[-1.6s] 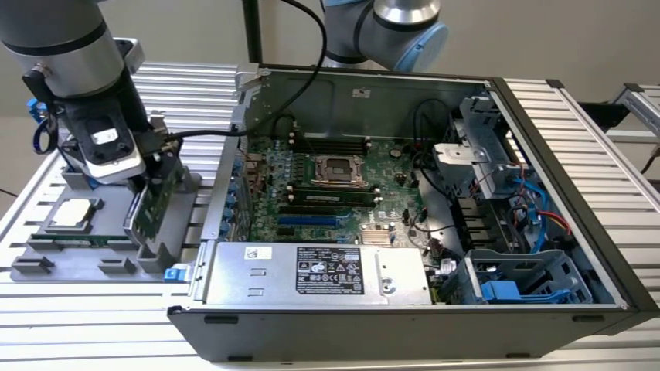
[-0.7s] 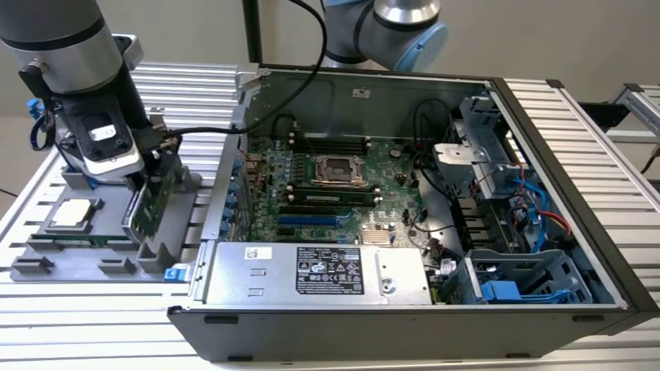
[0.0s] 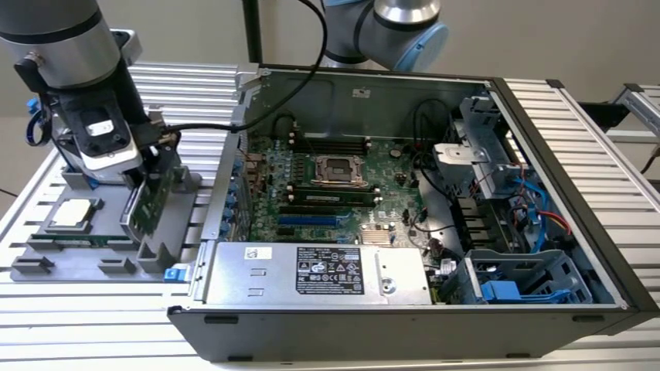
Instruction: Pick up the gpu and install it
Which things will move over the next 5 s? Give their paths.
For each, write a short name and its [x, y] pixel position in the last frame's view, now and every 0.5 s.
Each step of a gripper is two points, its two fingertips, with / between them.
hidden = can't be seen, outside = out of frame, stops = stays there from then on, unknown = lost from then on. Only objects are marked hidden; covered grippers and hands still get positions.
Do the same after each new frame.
green graphics card: [150, 198] [149, 195] [148, 193] [147, 191] [145, 189] [144, 188] [144, 186] [143, 184] [143, 182] stops
gripper: [145, 186]/[145, 186] [144, 184]/[144, 184] [143, 183]/[143, 183] [143, 181]/[143, 181] [142, 179]/[142, 179] [141, 178]/[141, 178] [140, 176]/[140, 176] [139, 174]/[139, 174] [138, 172]/[138, 172] stops

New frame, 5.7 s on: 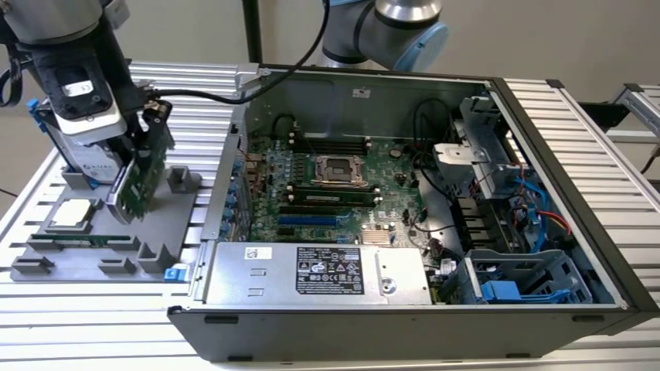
green graphics card: [140, 176] [139, 174] [138, 172] [137, 169] [136, 167] [134, 164] [133, 162] [132, 159] [131, 156] [129, 153] [128, 150]
gripper: [135, 165]/[135, 165] [134, 163]/[134, 163] [133, 161]/[133, 161] [132, 158]/[132, 158] [131, 156]/[131, 156] [129, 154]/[129, 154] [128, 151]/[128, 151] [127, 148]/[127, 148] [125, 145]/[125, 145] [124, 142]/[124, 142] [123, 140]/[123, 140]

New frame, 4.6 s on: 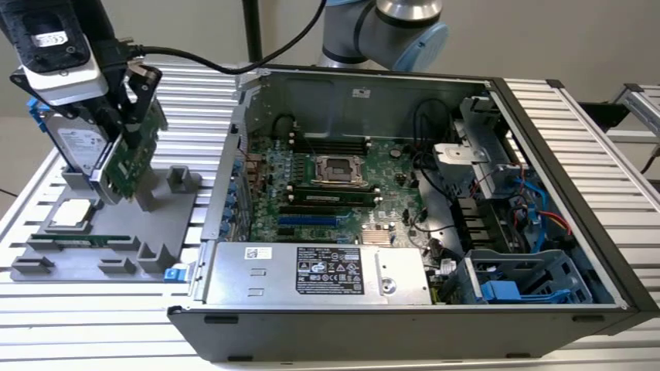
green graphics card: [129, 153] [128, 150] [127, 148] [126, 145] [125, 143] [123, 140] [122, 137] [120, 134] [118, 130] [116, 128] [115, 125]
gripper: [124, 142]/[124, 142] [123, 139]/[123, 139] [121, 137]/[121, 137] [120, 134]/[120, 134] [119, 131]/[119, 131] [117, 128]/[117, 128] [116, 125]/[116, 125] [114, 122]/[114, 122] [113, 119]/[113, 119] [111, 116]/[111, 116] [110, 112]/[110, 112]

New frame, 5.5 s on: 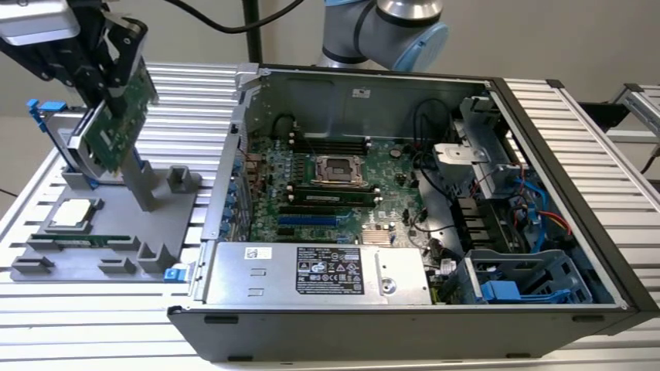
green graphics card: [113, 123] [113, 121] [112, 120] [111, 119] [110, 117] [109, 115] [108, 113] [106, 110] [104, 108] [103, 105] [101, 102]
gripper: [108, 110]/[108, 110] [108, 108]/[108, 108] [107, 106]/[107, 106] [106, 105]/[106, 105] [106, 105]/[106, 105] [105, 102]/[105, 102] [103, 100]/[103, 100] [102, 97]/[102, 97] [101, 94]/[101, 94] [99, 91]/[99, 91] [98, 89]/[98, 89]

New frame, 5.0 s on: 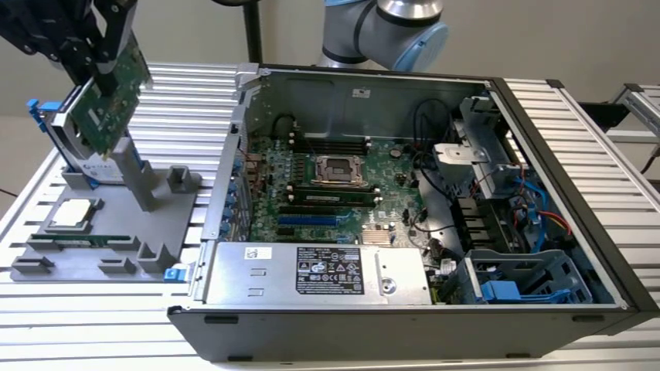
green graphics card: [101, 102] [104, 102] [108, 101] [111, 101] [118, 101] [124, 102] [130, 102] [136, 103] [141, 104] [144, 104] [148, 105]
gripper: [98, 89]/[98, 89] [98, 88]/[98, 88] [102, 88]/[102, 88] [108, 89]/[108, 89] [114, 89]/[114, 89] [121, 89]/[121, 89] [127, 89]/[127, 89] [133, 90]/[133, 90] [138, 90]/[138, 90] [142, 90]/[142, 90] [145, 90]/[145, 90]

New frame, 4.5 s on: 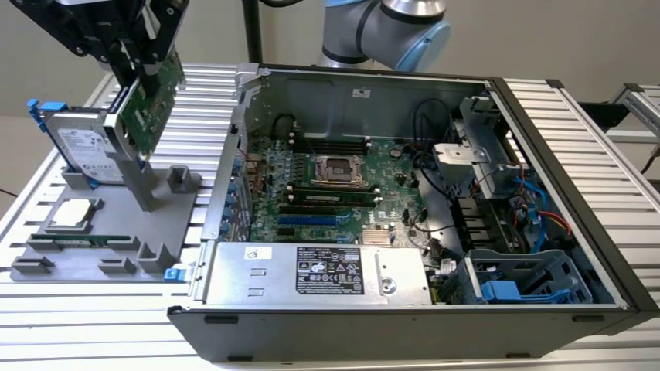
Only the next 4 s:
green graphics card: [144, 104] [148, 105] [151, 105] [153, 105] [155, 106] [156, 106] stops
gripper: [142, 90]/[142, 90] [145, 90]/[145, 90] [147, 90]/[147, 90] [150, 90]/[150, 90] [152, 90]/[152, 90] [154, 90]/[154, 90] stops

